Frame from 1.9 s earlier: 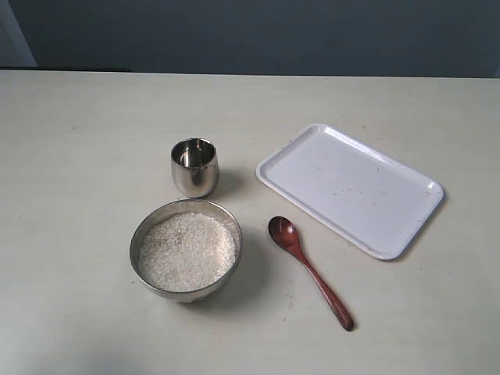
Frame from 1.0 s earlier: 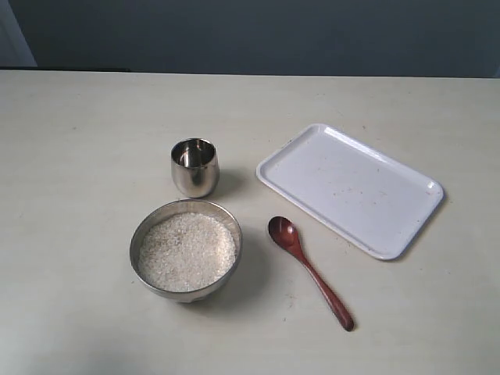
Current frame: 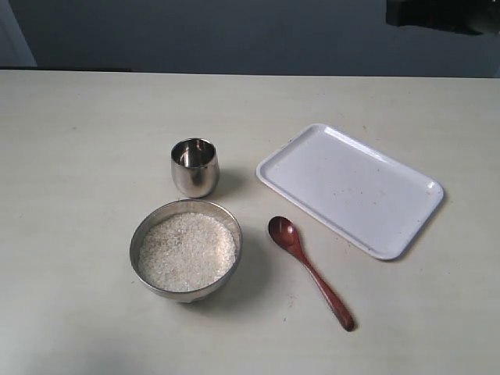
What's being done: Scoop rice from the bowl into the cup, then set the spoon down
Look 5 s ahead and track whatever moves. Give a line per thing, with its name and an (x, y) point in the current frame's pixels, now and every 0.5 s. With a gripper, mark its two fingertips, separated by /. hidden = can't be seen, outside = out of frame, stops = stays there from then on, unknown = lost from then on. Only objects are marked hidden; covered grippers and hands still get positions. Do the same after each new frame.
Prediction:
dark red wooden spoon: (309, 270) (309, 270) (309, 270) (309, 270) (309, 270) (309, 270) (309, 270) (311, 270) (304, 235) (291, 176) (283, 141)
robot's right gripper: outside (416, 118)/(416, 118) (336, 310)/(360, 292) (312, 300)/(337, 285) (322, 316)/(347, 301) (318, 310)/(343, 296) (319, 313)/(344, 299) (320, 322)/(345, 308) (333, 316)/(345, 309) (373, 210)/(384, 198) (314, 170)/(313, 153)

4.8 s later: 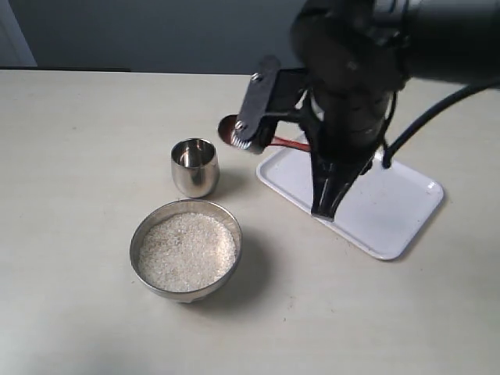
dark red wooden spoon: (283, 141) hidden hidden hidden hidden (234, 245) (234, 242) (240, 240) (245, 237) (248, 212) (248, 200)
robot's right gripper: (343, 171)/(348, 155) (287, 194)/(282, 178) (283, 181)/(276, 167) (282, 200)/(274, 186) (275, 225)/(266, 211) (289, 224)/(282, 209) (293, 235)/(287, 219) (301, 233)/(295, 217) (309, 232)/(303, 217) (308, 214)/(304, 199) (294, 197)/(291, 182)

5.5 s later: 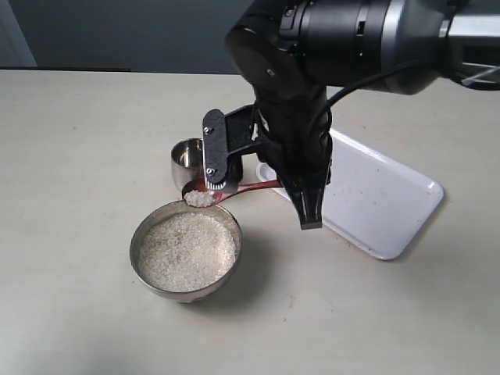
dark red wooden spoon: (248, 188) (244, 159) (240, 134) (236, 130) (240, 129) (242, 131) (241, 134) (238, 136) hidden hidden hidden
robot's right gripper: (306, 193)/(304, 178) (319, 179)/(316, 165) (286, 138)/(286, 125) (280, 137)/(279, 125) (283, 137)/(282, 125) (279, 127)/(278, 114) (277, 138)/(275, 125) (279, 125)/(277, 111) (279, 122)/(278, 108) (279, 120)/(275, 106) (283, 135)/(284, 120)

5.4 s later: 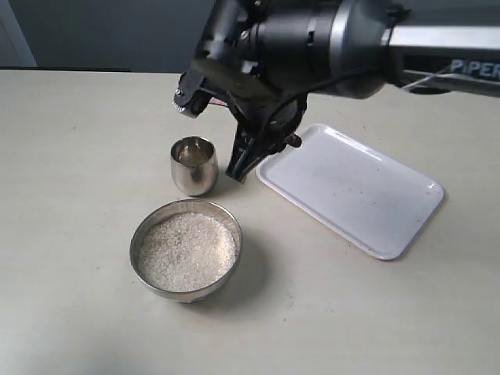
dark red wooden spoon: (238, 114) (283, 133) (327, 152) (372, 171) (354, 165) (353, 183) stops
robot's right gripper: (277, 141)/(285, 128) (267, 176)/(278, 165) (314, 254)/(325, 242) (384, 215)/(396, 211) (369, 202)/(380, 198) (370, 216)/(381, 212) (366, 214)/(391, 204) (349, 86)/(351, 86) (403, 59)/(403, 59) (425, 75)/(425, 75) outside

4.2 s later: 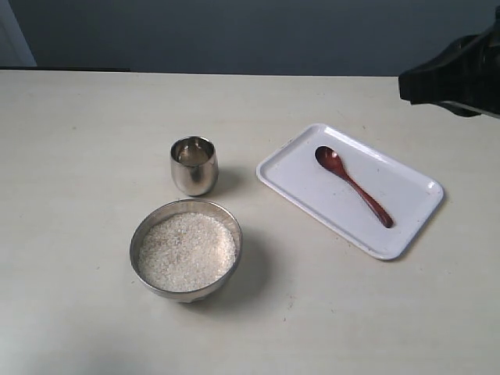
robot's right gripper: (404, 87)/(404, 87) (454, 84)/(454, 84) outside outside outside outside outside stops

